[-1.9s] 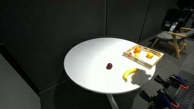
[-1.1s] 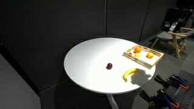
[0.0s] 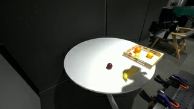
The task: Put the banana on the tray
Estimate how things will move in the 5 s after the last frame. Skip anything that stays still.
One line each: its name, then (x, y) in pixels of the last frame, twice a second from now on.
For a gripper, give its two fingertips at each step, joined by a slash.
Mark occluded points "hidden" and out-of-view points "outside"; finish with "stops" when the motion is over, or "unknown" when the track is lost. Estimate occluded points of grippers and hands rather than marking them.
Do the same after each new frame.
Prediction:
gripper: (165, 39)/(152, 40) (160, 43)/(147, 44) (156, 48)/(143, 48) (155, 52)/(142, 53) (154, 57)/(142, 57) (152, 60)/(140, 60) (150, 61)/(138, 61) (150, 61)/(138, 61) (150, 63)/(138, 63) (147, 66)/(135, 66) (143, 67)/(132, 68)

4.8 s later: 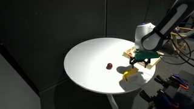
gripper: (145, 67)/(133, 67) (141, 67)/(130, 67) (141, 66)/(130, 65) (141, 67)/(130, 65) (140, 69)/(129, 67) (139, 69)/(129, 67) (139, 69)/(128, 68) (138, 70)/(127, 68) (136, 71)/(126, 68) (137, 72)/(126, 69) (135, 72)/(128, 71)

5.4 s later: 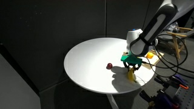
yellow banana: (131, 74) (133, 72) (136, 66) (141, 59) (148, 53) (150, 46) (149, 45) (148, 44) (148, 44) (148, 44) (146, 42)
gripper: (134, 72)/(129, 71) (135, 70)/(130, 69) (137, 64)/(132, 63) (141, 58)/(136, 58) (146, 51)/(141, 52) (147, 45)/(142, 46) (146, 43)/(142, 44) (146, 43)/(141, 44) (146, 43)/(141, 44) (145, 42)/(141, 43) (144, 40)/(140, 41)

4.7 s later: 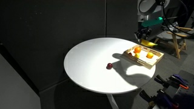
yellow banana: (147, 43) (146, 41) (145, 40) (145, 42) (145, 46) (145, 48) (145, 54) (144, 57) stops
gripper: (145, 42)/(141, 43) (143, 40)/(140, 40) (144, 39)/(140, 40) (143, 41)/(140, 42) (143, 45)/(139, 45) (144, 47)/(140, 48) (145, 46)/(139, 48) (146, 44)/(138, 46) (146, 42)/(138, 43) (147, 40)/(139, 42) (147, 39)/(140, 42)

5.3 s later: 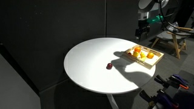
gripper: (146, 38)/(139, 41) (144, 36)/(137, 39) (145, 35)/(138, 37) (146, 34)/(139, 37) (147, 35)/(140, 38) (147, 35)/(140, 38) (145, 37)/(138, 41) (146, 39)/(140, 43) (152, 37)/(144, 40) (158, 35)/(149, 38) (164, 35)/(155, 38)

